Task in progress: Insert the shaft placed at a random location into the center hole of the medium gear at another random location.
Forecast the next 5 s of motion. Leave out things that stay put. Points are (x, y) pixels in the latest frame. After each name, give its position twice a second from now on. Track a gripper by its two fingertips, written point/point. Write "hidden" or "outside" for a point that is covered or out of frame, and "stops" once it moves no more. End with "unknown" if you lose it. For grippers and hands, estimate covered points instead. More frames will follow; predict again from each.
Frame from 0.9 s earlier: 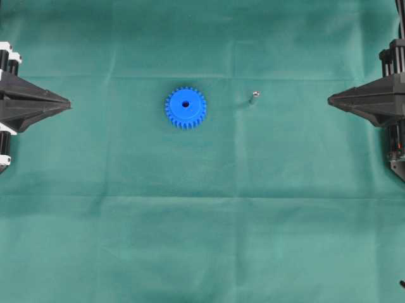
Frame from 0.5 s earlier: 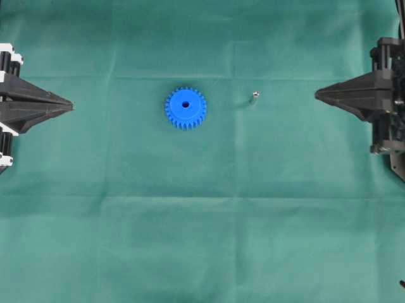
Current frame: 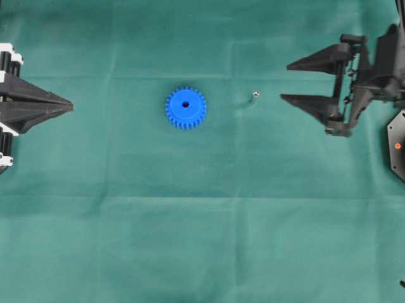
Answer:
small metal shaft: (254, 97) (254, 97) (254, 97) (254, 97) (254, 97) (258, 88) (249, 86) (217, 87) (199, 89) (184, 91) (184, 95)
right gripper: (287, 67)/(280, 96) (265, 77)/(258, 104) (261, 81)/(255, 102) (257, 85)/(253, 99) (253, 89)/(251, 96) (257, 79)/(255, 87) (248, 77)/(247, 84) (215, 79)/(213, 86) (195, 81)/(194, 88) (180, 83)/(178, 91) (178, 88)/(177, 95)

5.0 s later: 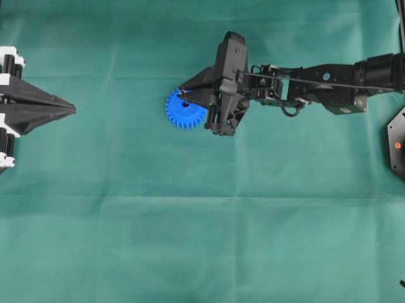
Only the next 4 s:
small metal shaft: (184, 95) (184, 93) (184, 96) (184, 99) (184, 102) stops
right gripper: (178, 88)/(177, 95) (178, 85)/(177, 93) (178, 88)/(177, 96) (179, 90)/(177, 99) (180, 95)/(178, 103) (181, 98)/(179, 105) (183, 91)/(178, 112) (184, 83)/(178, 111) (190, 78)/(184, 107)

